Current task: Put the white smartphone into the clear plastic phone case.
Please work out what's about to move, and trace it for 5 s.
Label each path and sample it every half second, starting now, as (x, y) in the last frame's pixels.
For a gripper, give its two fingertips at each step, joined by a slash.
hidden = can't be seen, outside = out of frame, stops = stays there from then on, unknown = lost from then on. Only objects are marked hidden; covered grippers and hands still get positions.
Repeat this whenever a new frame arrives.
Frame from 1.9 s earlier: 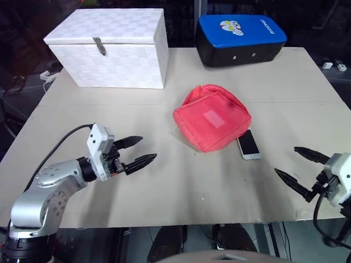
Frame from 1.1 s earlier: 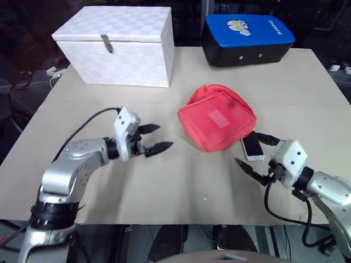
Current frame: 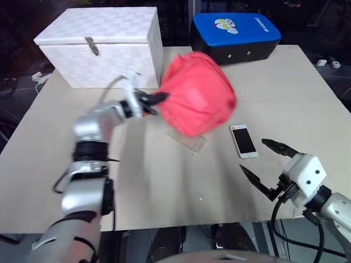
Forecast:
red fabric pouch: (196, 94) (106, 117) (99, 116) stops
clear plastic phone case: (190, 138) (190, 138) (190, 138) (189, 138) (186, 148) (194, 152) (201, 151) (207, 150) (207, 150) (208, 151) (210, 155)
white smartphone: (247, 142) (247, 142) (247, 142) (247, 142) (247, 142) (247, 142) (247, 142) (247, 142) (241, 132) (225, 140) (216, 153)
left gripper: (168, 94)/(168, 96) (75, 122)/(75, 124) (144, 128)/(147, 140) (180, 136)/(180, 150) (182, 153)/(182, 159) (188, 156)/(189, 162) (183, 146)/(187, 161) (179, 136)/(184, 159) (162, 137)/(170, 161) (152, 142)/(161, 164) (149, 144)/(159, 166)
right gripper: (262, 140)/(240, 164) (245, 133)/(229, 158) (245, 136)/(231, 163) (254, 145)/(237, 173) (258, 147)/(239, 173) (257, 144)/(238, 165) (255, 144)/(237, 157) (254, 144)/(235, 149) (246, 129)/(234, 142) (227, 132)/(225, 151) (216, 142)/(220, 163)

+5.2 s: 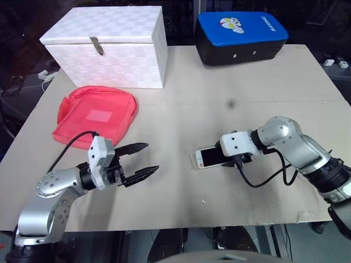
clear plastic phone case: (211, 158) (210, 158) (209, 157) (210, 155) (213, 154) (215, 153) (212, 153) (211, 153) (210, 152) (209, 151) (208, 149)
white smartphone: (217, 156) (217, 156) (214, 155) (215, 152) (215, 152) (215, 152) (213, 151) (212, 151) (211, 150) (210, 149) (209, 148)
left gripper: (149, 145)/(159, 167) (152, 145)/(163, 167) (156, 147)/(166, 169) (163, 152)/(171, 171) (180, 154)/(184, 163) (193, 154)/(194, 156) (188, 148)/(188, 150) (186, 146)/(186, 148) (189, 145)/(189, 146) (192, 142)/(192, 144) (196, 140)/(196, 141)
right gripper: (216, 145)/(222, 165) (216, 145)/(223, 166) (213, 142)/(219, 163) (216, 134)/(220, 156) (227, 142)/(229, 153) (235, 149)/(236, 152) (230, 148)/(230, 150) (231, 150)/(232, 152) (235, 152)/(235, 154) stops

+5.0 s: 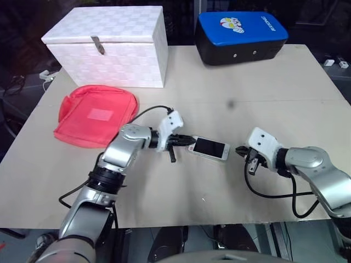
left gripper: (196, 140)/(196, 141) (196, 143)/(196, 145) (194, 144)/(194, 146) (193, 144)/(193, 146) (192, 144)/(192, 146) (197, 144)/(197, 145) (205, 144)/(205, 146) (204, 146)/(204, 149) (203, 149)/(203, 151) (204, 149)/(204, 151) (206, 147)/(206, 150)
right gripper: (235, 149)/(236, 151) (229, 149)/(229, 152) (221, 150)/(221, 153) (238, 153)/(238, 155) (232, 152)/(232, 155) (230, 147)/(230, 149) (228, 143)/(228, 145) (226, 144)/(227, 146) (224, 146)/(225, 147) (226, 147)/(226, 149) (231, 152)/(231, 155)

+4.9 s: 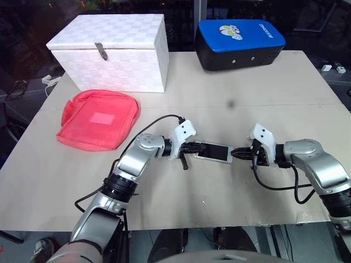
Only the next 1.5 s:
left gripper: (206, 147)/(206, 149) (206, 150)/(206, 152) (204, 144)/(206, 147) (203, 138)/(207, 143)
right gripper: (231, 152)/(231, 154) (229, 155)/(229, 157) (231, 148)/(230, 153) (234, 142)/(230, 150)

